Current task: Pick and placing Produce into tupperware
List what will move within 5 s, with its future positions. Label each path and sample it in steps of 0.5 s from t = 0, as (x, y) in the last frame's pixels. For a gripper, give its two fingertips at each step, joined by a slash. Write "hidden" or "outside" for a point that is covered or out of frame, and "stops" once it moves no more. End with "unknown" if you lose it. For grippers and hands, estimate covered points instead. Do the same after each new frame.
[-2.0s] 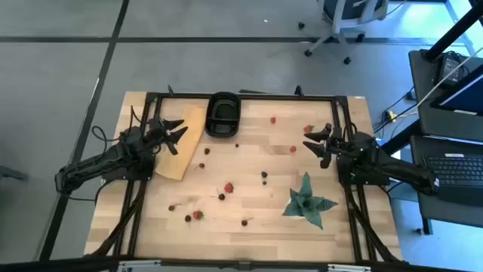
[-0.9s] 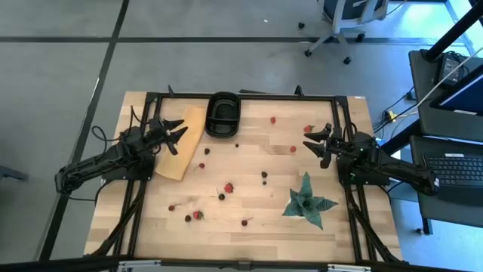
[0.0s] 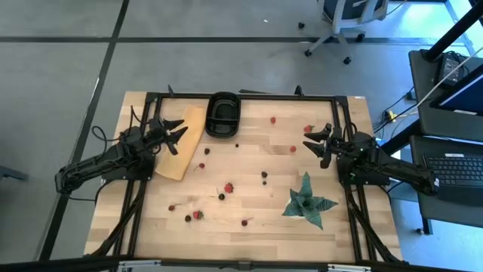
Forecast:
robot's left gripper: (185, 121)/(188, 127) (185, 121)/(188, 127) (184, 120)/(187, 125) (188, 119)/(191, 127) (204, 126)/(208, 133) (208, 134)/(213, 139) (210, 145)/(215, 150) (208, 145)/(216, 152) (205, 147)/(213, 154) stops

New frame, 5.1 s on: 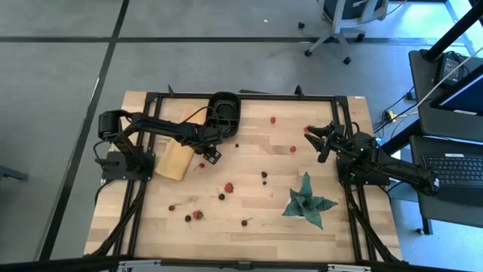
robot's left gripper: (204, 149)/(210, 154) (205, 149)/(210, 153) (206, 149)/(209, 152) (210, 157)/(213, 160) (227, 132)/(228, 136) (221, 102)/(224, 105) (226, 102)/(229, 105) (231, 118)/(233, 121) (227, 120)/(230, 123) stops

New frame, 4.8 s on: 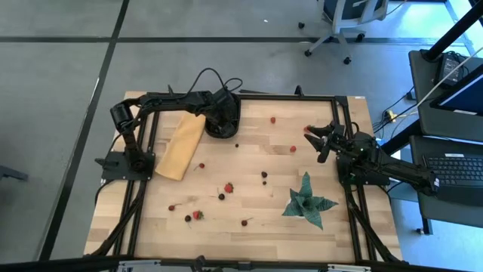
robot's left gripper: (226, 122)/(229, 126) (226, 122)/(229, 126) (226, 121)/(229, 127) (237, 128)/(239, 135) (242, 141)/(243, 148) (247, 141)/(251, 149) (240, 138)/(247, 142) (237, 147)/(244, 149) (234, 145)/(242, 146) stops

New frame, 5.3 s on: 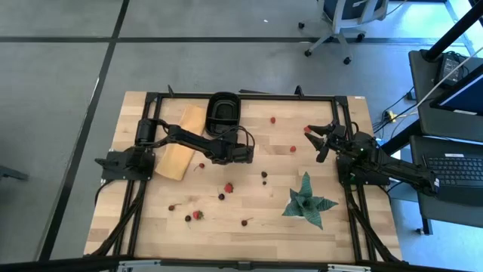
robot's left gripper: (234, 145)/(241, 146) (235, 146)/(238, 146) (237, 149)/(239, 149) (240, 151)/(242, 152) (235, 137)/(238, 139) (226, 124)/(229, 125) stops

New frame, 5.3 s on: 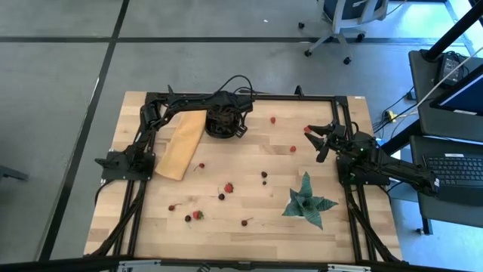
robot's left gripper: (226, 127)/(230, 129) (224, 125)/(229, 129) (219, 117)/(225, 120) (208, 138)/(213, 143) (202, 158)/(207, 162) (201, 163)/(206, 167) (200, 164)/(205, 168) (201, 165)/(204, 168) (211, 156)/(214, 159) (220, 123)/(223, 124) (222, 103)/(226, 105)

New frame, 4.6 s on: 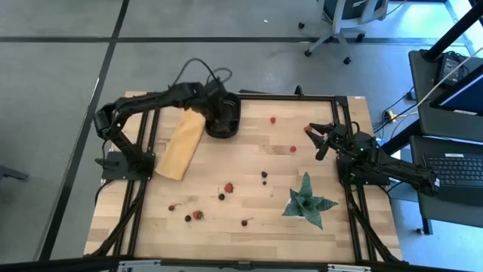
robot's left gripper: (220, 116)/(223, 117) (223, 103)/(227, 105) (224, 107)/(228, 108) (224, 106)/(228, 108) (224, 106)/(228, 108) (224, 106)/(228, 108) (222, 105)/(229, 108) (228, 98)/(235, 104) (240, 132)/(243, 141) (233, 168)/(234, 180) (231, 181)/(233, 192)

